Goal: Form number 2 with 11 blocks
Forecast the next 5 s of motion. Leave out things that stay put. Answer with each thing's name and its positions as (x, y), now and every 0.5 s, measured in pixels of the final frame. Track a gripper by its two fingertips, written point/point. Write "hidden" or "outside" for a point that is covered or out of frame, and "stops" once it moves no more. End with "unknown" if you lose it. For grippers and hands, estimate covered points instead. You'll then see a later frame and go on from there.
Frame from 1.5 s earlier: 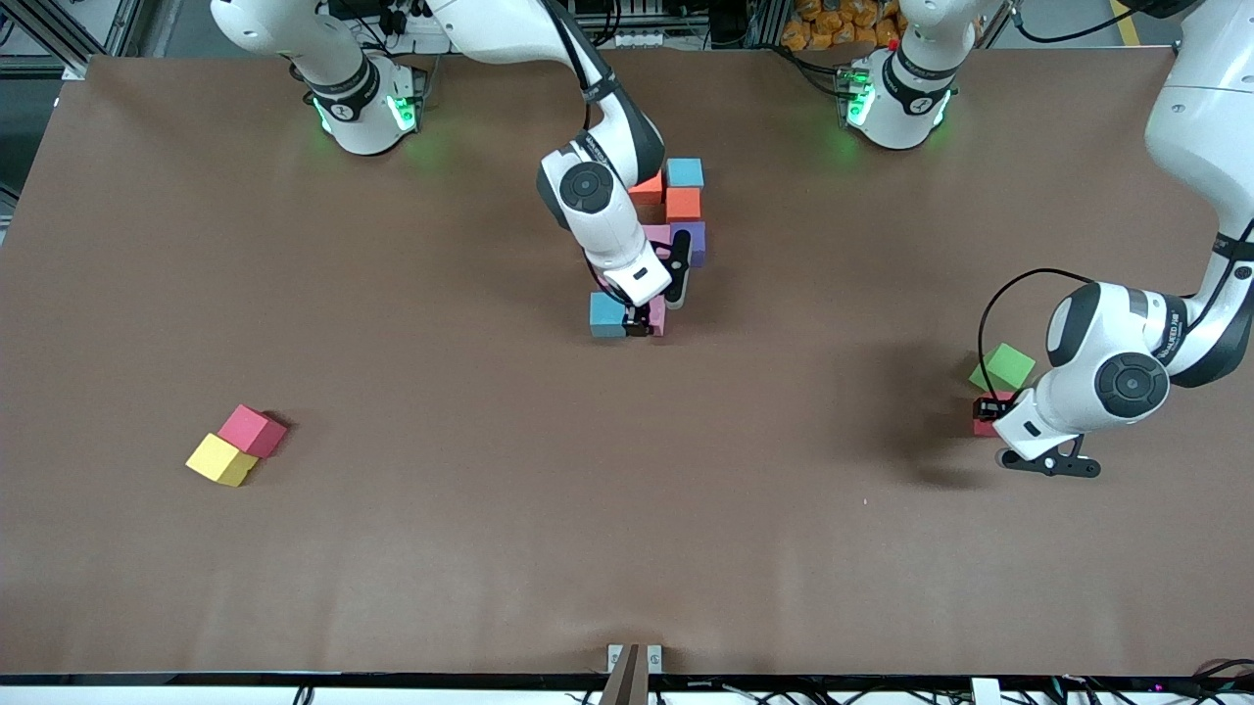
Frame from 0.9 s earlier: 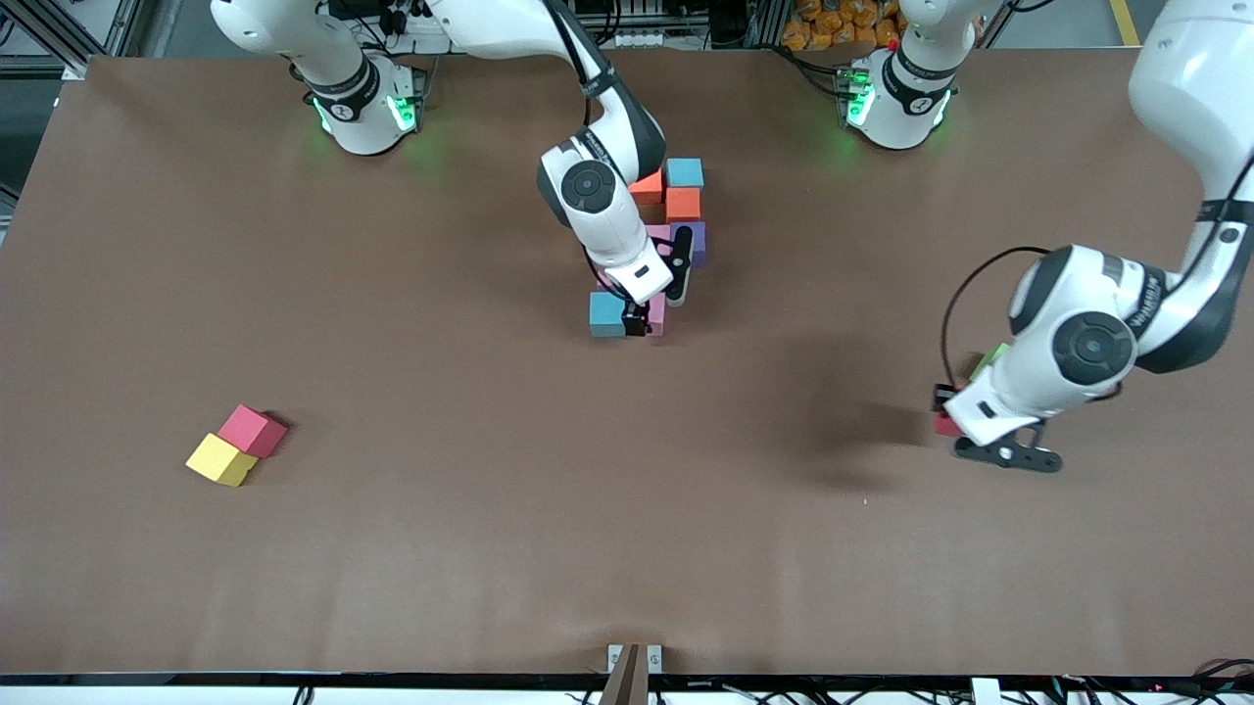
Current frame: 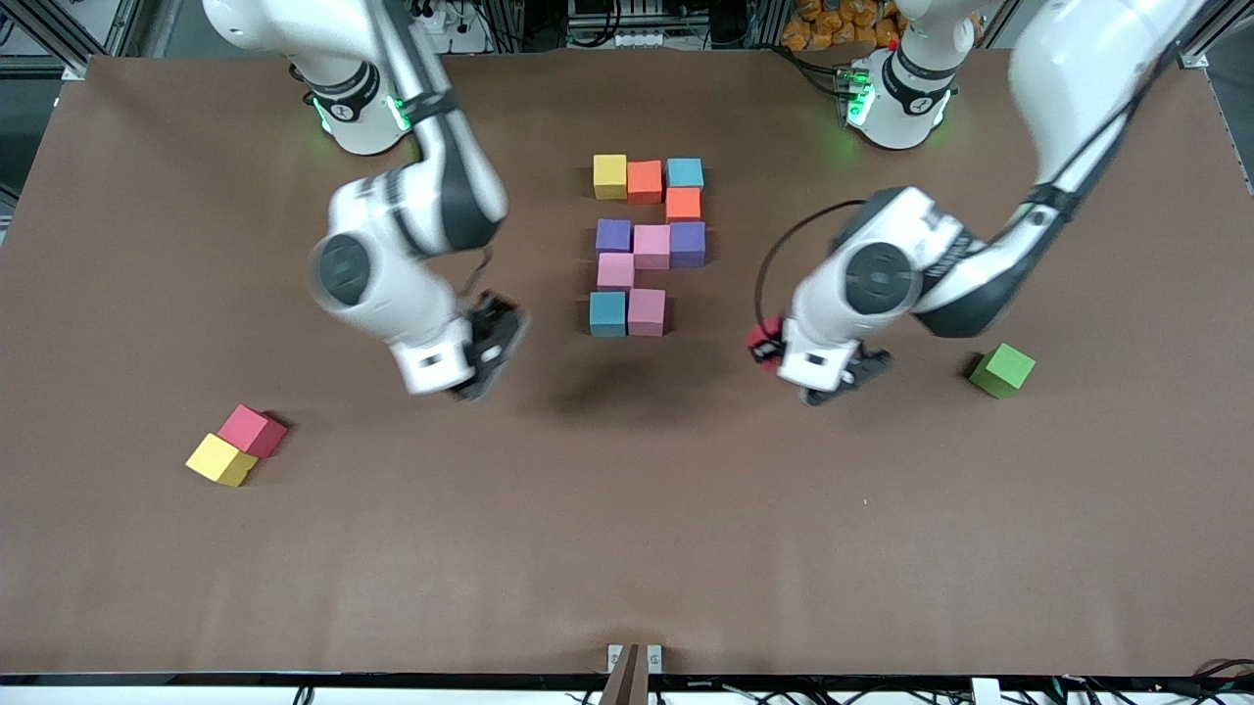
red block: (772, 345) (744, 337) (717, 330) (696, 325) (692, 322) stops
robot's left gripper: (761, 352)/(791, 334) (700, 334)/(717, 305) (704, 332)/(710, 301) (699, 341)/(698, 309) (696, 335)/(694, 304) (695, 326)/(695, 296) (691, 324)/(692, 293) (688, 324)/(690, 293) (687, 324)/(690, 294) (689, 326)/(692, 296) (690, 337)/(694, 299)
robot's right gripper: (475, 386)/(506, 336) (284, 421)/(333, 383) (176, 333)/(243, 314) (64, 225)/(141, 214) (50, 218)/(132, 215) (75, 266)/(154, 264) (77, 271)/(156, 269) (57, 277)/(136, 275) stops

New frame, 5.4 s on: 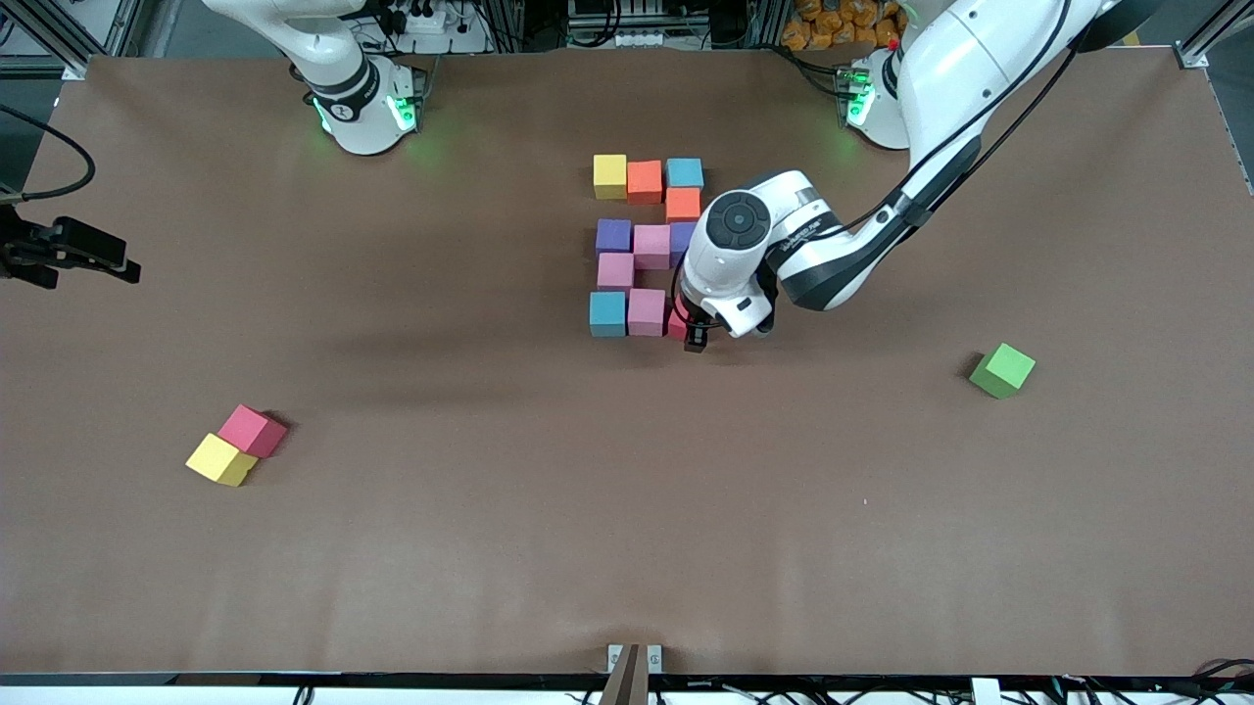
robot's left gripper: (690, 341)/(693, 302) (699, 336)/(707, 295) (763, 346)/(788, 308) (832, 359)/(871, 327) (920, 347)/(975, 327) (1037, 311)/(1106, 297) (1085, 253)/(1161, 243) (1120, 247)/(1198, 237) (1107, 257)/(1198, 250) (1057, 257)/(1146, 261) (1067, 246)/(1157, 254)
robot's right gripper: (60, 281)/(137, 276) (60, 281)/(136, 276) (60, 282)/(136, 277) (60, 282)/(137, 277) (58, 280)/(135, 275) (47, 265)/(126, 261) (34, 247)/(115, 243) stops

